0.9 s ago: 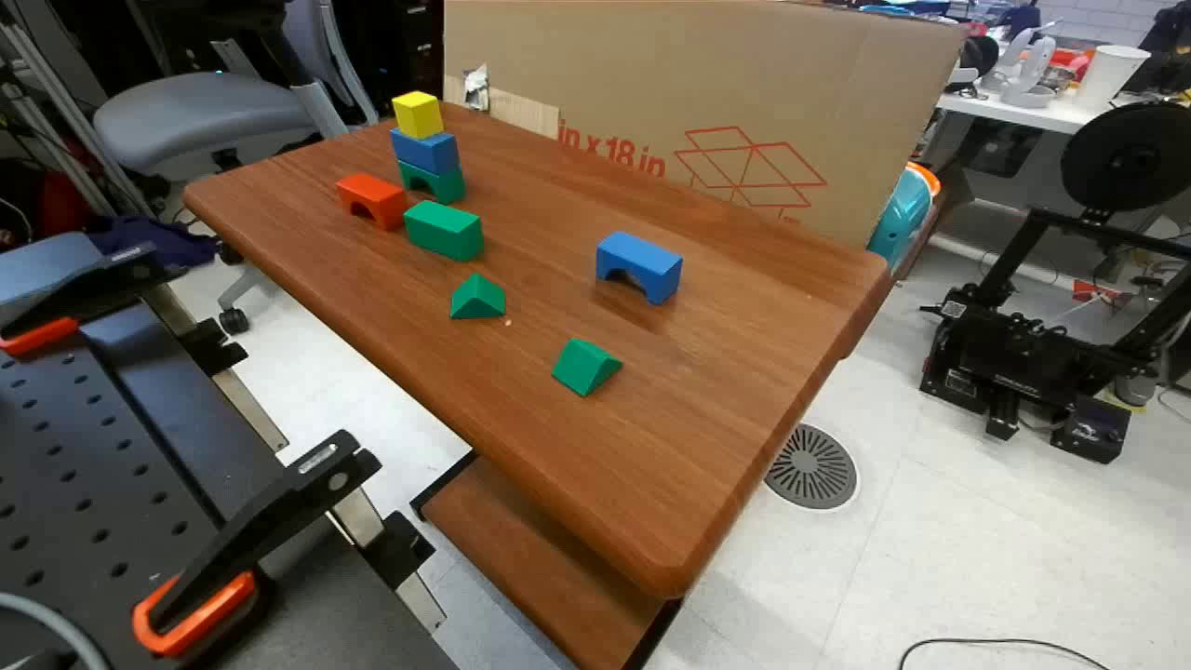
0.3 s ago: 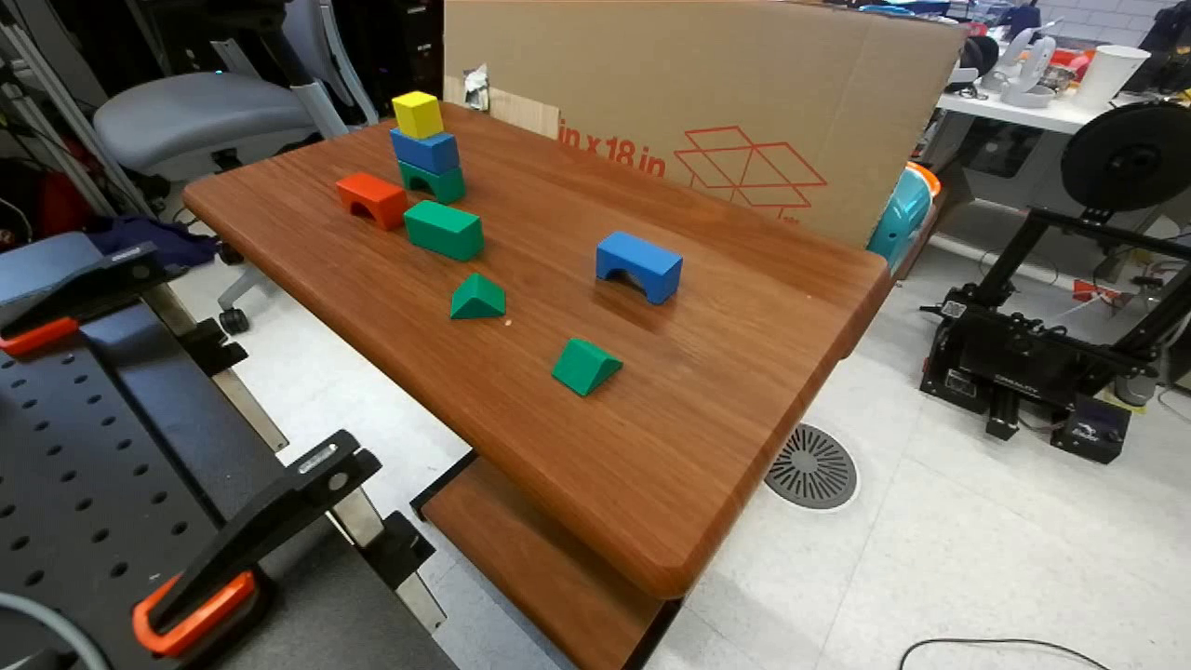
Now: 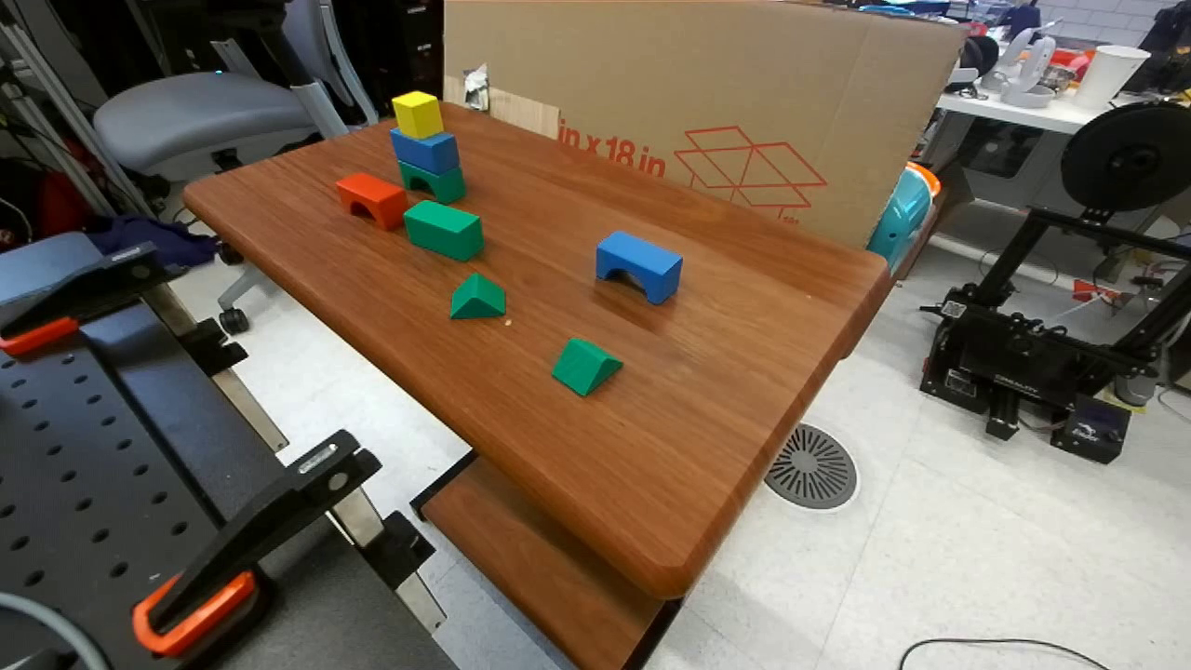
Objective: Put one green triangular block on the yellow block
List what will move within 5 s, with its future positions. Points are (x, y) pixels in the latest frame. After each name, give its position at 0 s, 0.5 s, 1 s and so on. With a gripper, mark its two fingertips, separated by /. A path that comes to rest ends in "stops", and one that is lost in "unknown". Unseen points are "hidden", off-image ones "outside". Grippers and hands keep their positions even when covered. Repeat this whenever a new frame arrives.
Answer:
green triangular block: (586, 367) (586, 367) (586, 367) (586, 367) (586, 367) (586, 367) (586, 367) (588, 368) (568, 309) (528, 198) (487, 87)
black robot gripper: outside outside outside (430, 46)/(556, 97) (510, 175)/(633, 237) (530, 271)/(645, 340) (532, 327)/(642, 397) (558, 353)/(625, 397) (555, 303)/(595, 330) (517, 194)/(557, 218) (479, 85)/(518, 106)

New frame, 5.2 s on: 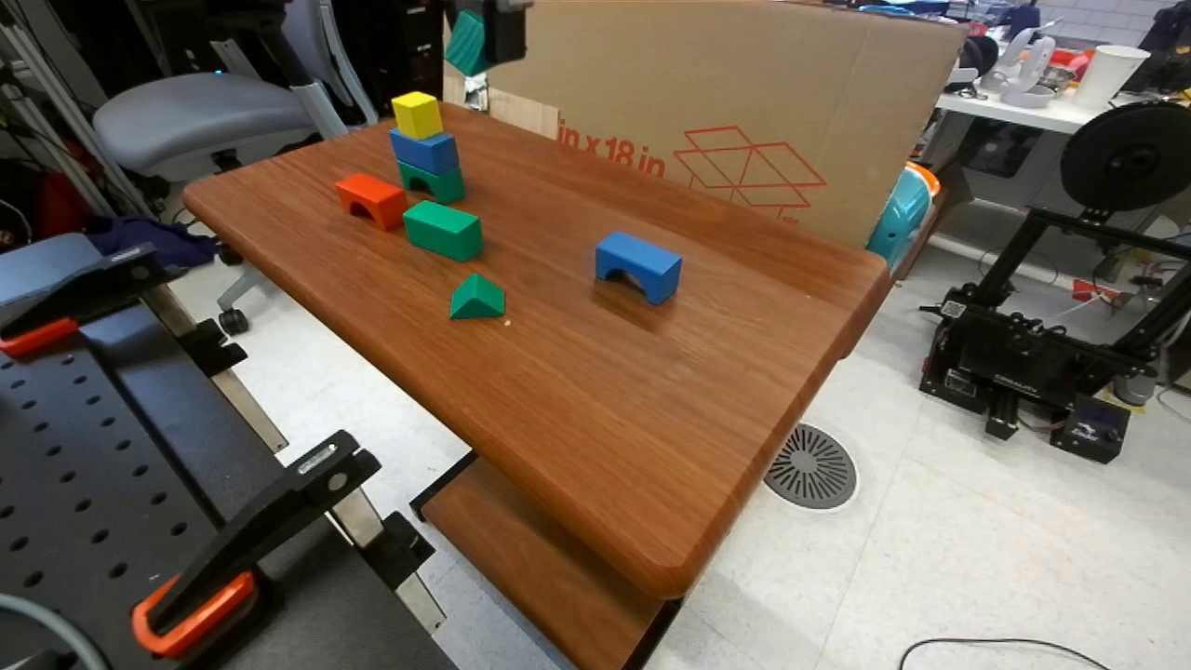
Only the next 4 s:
green triangular block: (471, 43) (438, 34) (405, 26) (386, 28) (395, 51) (405, 74) (410, 84) stops
black robot gripper: (463, 41)/(502, 61) (432, 33)/(468, 52) (401, 26)/(434, 43) (382, 28)/(414, 44) (389, 49)/(421, 66) (396, 71)/(428, 88) outside outside outside

